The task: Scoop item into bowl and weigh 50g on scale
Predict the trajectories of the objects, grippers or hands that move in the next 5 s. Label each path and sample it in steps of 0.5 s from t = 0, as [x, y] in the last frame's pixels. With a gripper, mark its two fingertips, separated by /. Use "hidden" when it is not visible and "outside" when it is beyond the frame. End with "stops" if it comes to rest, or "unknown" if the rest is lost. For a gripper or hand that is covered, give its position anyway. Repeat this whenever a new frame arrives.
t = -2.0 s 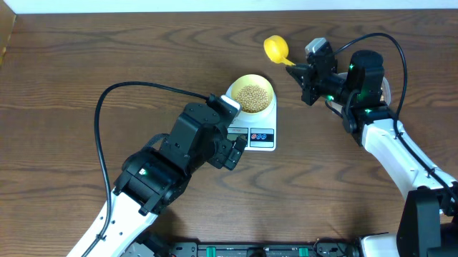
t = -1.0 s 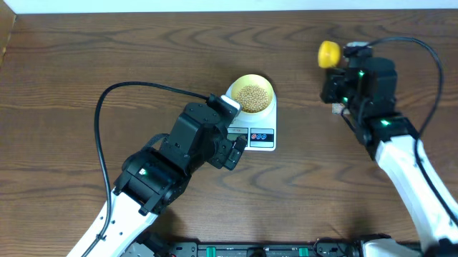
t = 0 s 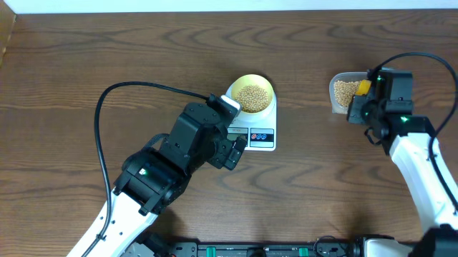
yellow plastic scoop: [363, 93] [355, 93] [352, 91] [357, 86] [353, 79] [346, 77] [349, 81] [352, 84] [356, 87] [359, 90] [354, 92]
robot's right gripper: [358, 104]/[358, 104] [351, 103]/[351, 103] [349, 103]/[349, 103] [351, 95]/[351, 95] [349, 86]/[349, 86] [338, 85]/[338, 85] [350, 95]/[350, 95] [364, 103]/[364, 103] [359, 100]/[359, 100] [356, 101]/[356, 101] [354, 102]/[354, 102]

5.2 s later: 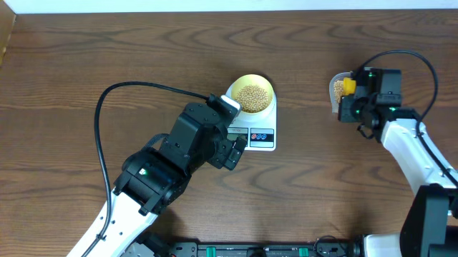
yellow plastic scoop: [348, 92] [350, 91] [354, 90] [351, 89] [355, 90] [354, 82] [344, 74] [313, 69] [283, 66] [271, 67] [270, 67]
robot's right gripper: [344, 103]/[344, 103] [345, 103]/[345, 103] [351, 98]/[351, 98] [346, 95]/[346, 95] [353, 97]/[353, 97] [356, 92]/[356, 92] [344, 81]/[344, 81] [310, 75]/[310, 75] [284, 75]/[284, 75] [270, 78]/[270, 78] [272, 77]/[272, 77]

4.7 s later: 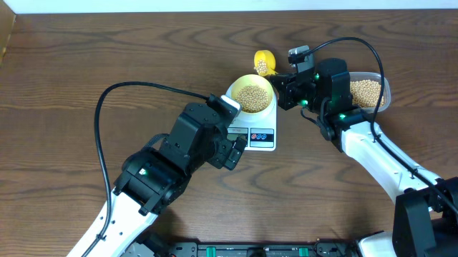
yellow plastic scoop: [270, 67] [270, 67] [288, 59] [322, 62] [347, 71] [356, 76] [354, 78] [345, 78] [344, 81] [347, 90] [351, 99]
robot's right gripper: [271, 77]/[271, 77] [273, 77]/[273, 77] [293, 69]/[293, 69] [326, 71]/[326, 71] [351, 82]/[351, 82] [363, 87]/[363, 87] [351, 87]/[351, 87] [345, 93]/[345, 93] [344, 99]/[344, 99] [342, 109]/[342, 109] [339, 113]/[351, 115]

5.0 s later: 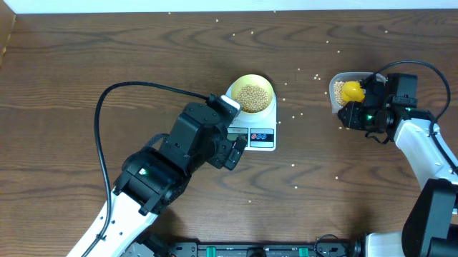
robot's right gripper: [339, 113]/[351, 115] [334, 112]/[364, 119] [334, 110]/[363, 118] [348, 98]/[381, 105] [352, 96]/[385, 104] stops

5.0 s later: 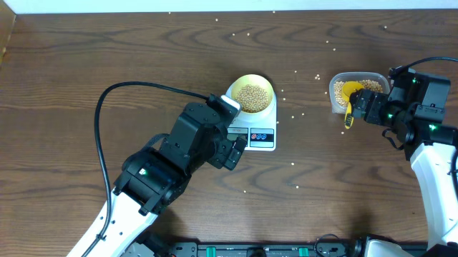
robot's left gripper: [208, 115]/[243, 137] [201, 115]/[237, 138] [177, 128]/[214, 142] [147, 135]/[185, 140] [134, 144]/[170, 142] stops
robot's right gripper: [352, 96]/[385, 104] [352, 96]/[385, 104] [352, 96]/[386, 104] [352, 96]/[386, 104] [352, 96]/[386, 104] [352, 96]/[386, 104] [352, 96]/[386, 104] [352, 96]/[386, 104] [352, 96]/[386, 104] [353, 102]/[387, 110] [352, 122]/[389, 125]

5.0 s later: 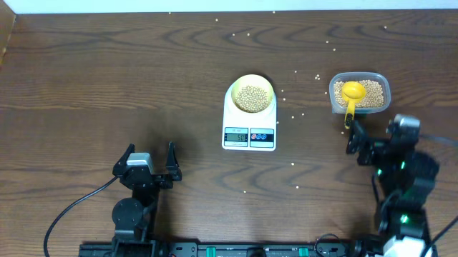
robot's right gripper: [352, 122]/[389, 125] [346, 142]/[386, 141] [349, 145]/[391, 141] stops

